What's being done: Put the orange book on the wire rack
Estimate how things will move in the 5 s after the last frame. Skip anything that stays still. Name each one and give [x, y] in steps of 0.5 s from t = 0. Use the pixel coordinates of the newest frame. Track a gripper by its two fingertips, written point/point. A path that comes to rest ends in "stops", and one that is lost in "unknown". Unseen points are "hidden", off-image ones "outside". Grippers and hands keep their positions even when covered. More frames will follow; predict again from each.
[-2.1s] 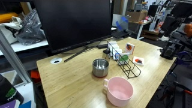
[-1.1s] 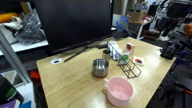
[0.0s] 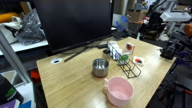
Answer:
gripper: [152, 39]/[141, 40] [146, 40]/[134, 39] [137, 42]/[126, 39] [135, 42]/[125, 39] [134, 43]/[125, 39] [128, 44]/[121, 39] [127, 43]/[124, 38] [127, 43]/[124, 39] [128, 43]/[127, 39] [129, 45]/[130, 42] [128, 47]/[130, 44]

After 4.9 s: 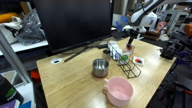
small white book with orange circle: [130, 49] [130, 49] [131, 48] [132, 45] [134, 42] [137, 43] [137, 44] [137, 46] [137, 47] [136, 48] [134, 50]
gripper: [128, 47]/[130, 44] [128, 48]/[129, 46] [127, 48]/[128, 47] [129, 44]/[130, 43] [130, 43]/[129, 42] [134, 43]/[134, 42] [135, 46]/[134, 45] [137, 48]/[135, 47] [136, 48]/[134, 47] [135, 51]/[133, 50] [129, 53]/[127, 52]

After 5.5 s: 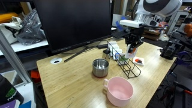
small white book with orange circle: [131, 51] [132, 50] [133, 52] [130, 52] [128, 54] [128, 56] [128, 58] [126, 59] [125, 60] [125, 59] [123, 59]
gripper: [129, 52]/[128, 52] [130, 51]/[128, 50] [130, 54]/[129, 53] [128, 53]/[127, 52] [126, 55]/[125, 54] [126, 57]/[125, 57] [125, 59]/[124, 58] [124, 60]/[123, 59] [123, 61]/[122, 60] [122, 60]/[121, 60] [121, 60]/[120, 59]

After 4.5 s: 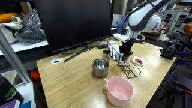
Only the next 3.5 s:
small white book with orange circle: [125, 59] [123, 59] [123, 59] [122, 60] [123, 63] stops
gripper: [123, 60]/[122, 60] [121, 60]/[120, 59] [121, 60]/[120, 60] [121, 61]/[119, 59] [123, 65]/[118, 60] [123, 59]/[118, 53] [128, 51]/[122, 44] [134, 47]/[127, 40]

